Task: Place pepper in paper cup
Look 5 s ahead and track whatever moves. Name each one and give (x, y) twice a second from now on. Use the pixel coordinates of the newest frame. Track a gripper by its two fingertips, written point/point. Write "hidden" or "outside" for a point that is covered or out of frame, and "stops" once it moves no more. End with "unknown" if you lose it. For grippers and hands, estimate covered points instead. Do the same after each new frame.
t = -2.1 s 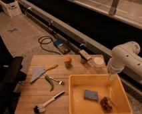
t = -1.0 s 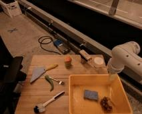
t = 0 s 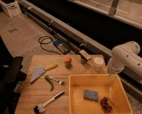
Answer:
robot's right gripper: (110, 81)/(107, 67) (110, 81)/(107, 67) (110, 81)/(107, 67) (110, 81)/(107, 67) (109, 80)/(105, 67) (96, 79)/(91, 66) (80, 79)/(72, 66) (75, 80)/(66, 68) (71, 77)/(60, 68) (63, 76)/(50, 70) (56, 79)/(44, 74)

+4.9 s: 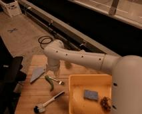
robot's right gripper: (57, 79)/(45, 73) (55, 81)/(42, 76) (55, 81)/(42, 77) (56, 81)/(44, 78) (56, 80)/(44, 77) (55, 81)/(43, 78) (53, 83)/(42, 79) (54, 84)/(42, 81) (50, 83)/(46, 82) (49, 83)/(48, 83) (50, 81)/(49, 80)

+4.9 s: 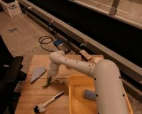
green chili pepper: (48, 83) (53, 75) (61, 70) (68, 68) (70, 65) (79, 60) (86, 56) (89, 56) (93, 57) (96, 58) (97, 59)
robot's right gripper: (49, 82)/(48, 82) (52, 74)/(51, 73) (63, 69)/(63, 69) (69, 68)/(68, 68) (71, 65)/(70, 65) (82, 58)/(81, 57) (89, 56)/(89, 55) (89, 56)/(89, 55) (96, 57)/(95, 56) (99, 58)/(98, 57) (98, 59)/(98, 58)

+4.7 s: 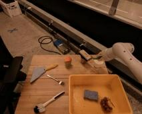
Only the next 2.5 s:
robot's right gripper: (98, 58)/(98, 57) (98, 61)/(97, 58) (99, 65)/(97, 55) (100, 65)/(97, 55) (99, 64)/(96, 54) (100, 60)/(97, 49)

